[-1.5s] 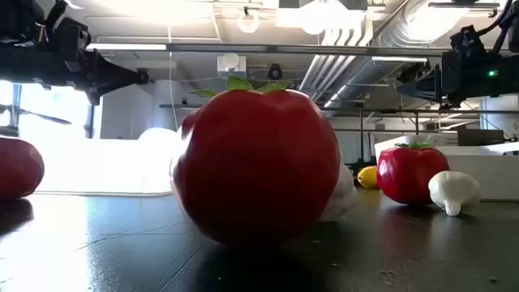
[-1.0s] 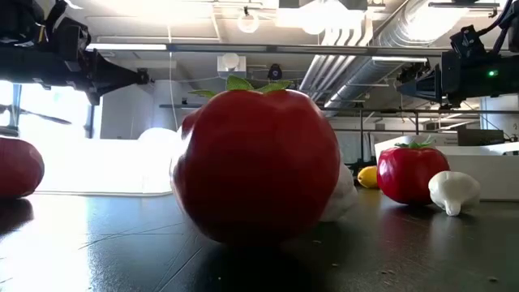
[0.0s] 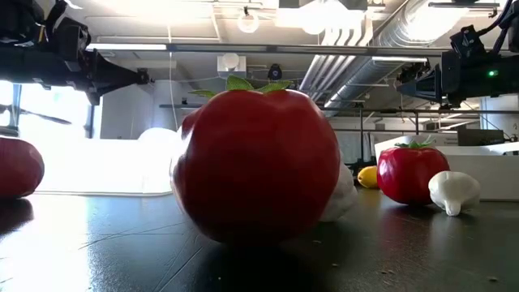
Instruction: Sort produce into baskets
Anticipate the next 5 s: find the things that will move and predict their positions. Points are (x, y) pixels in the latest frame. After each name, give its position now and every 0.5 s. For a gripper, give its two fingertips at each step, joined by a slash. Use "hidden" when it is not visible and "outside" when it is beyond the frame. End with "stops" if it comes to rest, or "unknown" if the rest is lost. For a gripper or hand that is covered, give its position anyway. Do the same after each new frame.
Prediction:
left gripper: (141, 78)/(143, 79) (140, 69)/(142, 71) (139, 59)/(141, 62) (151, 18)/(152, 21) (217, 44)/(219, 46) (234, 91)/(235, 94) (253, 126)/(250, 130) (258, 148)/(248, 151) (253, 154)/(242, 157) (249, 158)/(239, 160) (248, 178)/(241, 177)

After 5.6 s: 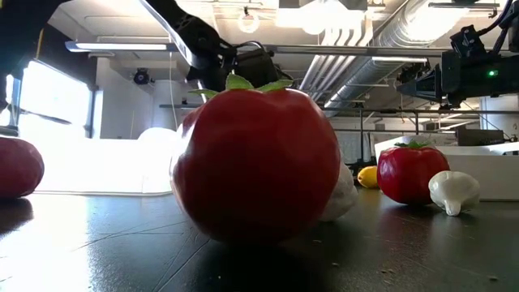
orange-yellow fruit: hidden (256, 91) (209, 34) (149, 19) (141, 85) (141, 121) (145, 135) hidden hidden hidden hidden
left gripper: (250, 187)/(243, 183) (251, 106)/(242, 108) (200, 50)/(200, 56) (134, 36)/(143, 47) (123, 99)/(133, 101) (121, 132)/(132, 131) (124, 144)/(136, 143) (128, 146)/(142, 146) (148, 117)/(153, 117) (200, 56)/(194, 61) (211, 33)/(204, 40)

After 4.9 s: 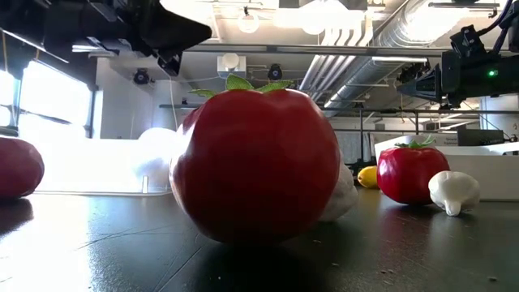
red tomato: (413, 174) (413, 174) (413, 174) (413, 174) (413, 174) (413, 174) (413, 174) (413, 174) (408, 172) (401, 123) (415, 76)
left gripper: (211, 32)/(204, 39) (214, 36)/(206, 43) (215, 42)/(208, 48) (216, 44)/(208, 49) (215, 47)/(208, 52) (215, 52)/(207, 56) (213, 58)/(206, 62) stops
right gripper: (397, 88)/(397, 90) (399, 74)/(398, 77) (404, 45)/(398, 55) (390, 11)/(380, 30) (400, 43)/(384, 62) (414, 89)/(393, 104) (414, 123)/(391, 128) (424, 155)/(397, 152) (426, 166)/(398, 161) (415, 112)/(391, 114) (422, 64)/(408, 71)

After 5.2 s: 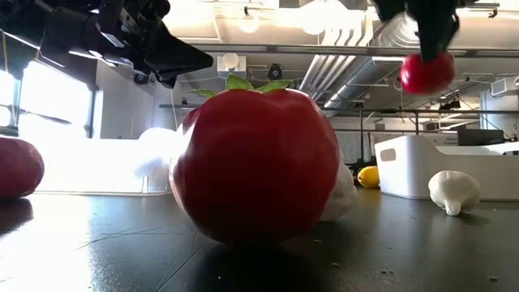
red tomato: (427, 71) (410, 148) (409, 160) (407, 167) stops
left gripper: (212, 61)/(206, 65) (212, 61)/(206, 65) (212, 61)/(206, 65) (212, 61)/(206, 65) (212, 61)/(206, 65) (215, 69)/(209, 72) (218, 79)/(211, 82) (219, 90)/(212, 92) (219, 90)/(212, 92) (217, 93)/(211, 96) (219, 87)/(212, 90)
right gripper: (430, 62)/(422, 68) (403, 145)/(422, 146) (403, 156)/(429, 157) (396, 146)/(424, 148) (382, 105)/(400, 112) (370, 104)/(381, 107) (371, 126)/(380, 126) (389, 166)/(401, 166) (389, 180)/(404, 180) (392, 182)/(404, 182) (395, 177)/(404, 177)

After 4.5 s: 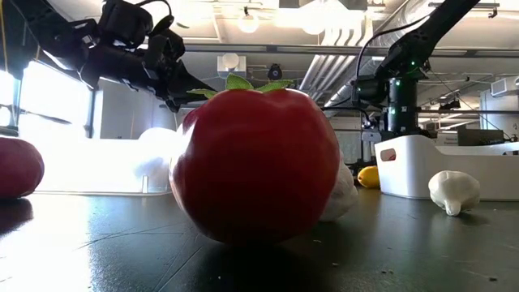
left gripper: (217, 93)/(211, 96) (219, 87)/(212, 90) (220, 80)/(213, 84) (220, 80)/(213, 84) (220, 80)/(213, 84) (219, 83)/(212, 86) (219, 83)/(212, 86) (219, 83)/(212, 86) (216, 88)/(210, 91) (210, 100)/(205, 102) (204, 110)/(200, 111)
right gripper: (392, 182)/(404, 182) (395, 177)/(404, 177) (399, 173)/(404, 173) (397, 139)/(401, 139) (396, 170)/(408, 170) (392, 180)/(410, 180) (396, 177)/(413, 177) (399, 174)/(416, 174) (404, 172)/(422, 172) (414, 172)/(432, 171) (423, 174)/(441, 172)

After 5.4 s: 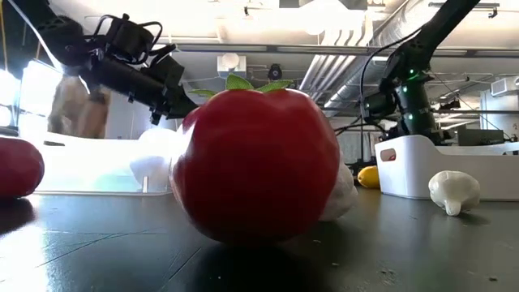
left gripper: (201, 110)/(197, 112) (202, 110)/(198, 111) (204, 107)/(200, 109) (204, 104)/(200, 106) (205, 104)/(201, 105) (205, 104)/(201, 105) (205, 104)/(201, 105) (205, 104)/(201, 106) (203, 107)/(199, 109) (209, 102)/(204, 104) (219, 90)/(213, 92)
right gripper: (430, 180)/(444, 178) (431, 180)/(441, 178) (406, 166)/(414, 165) (332, 132)/(335, 131) (278, 138)/(282, 138) (272, 154)/(276, 154) (273, 170)/(278, 170) (269, 166)/(279, 166) (263, 143)/(273, 145) (272, 129)/(281, 132) (290, 122)/(298, 125)

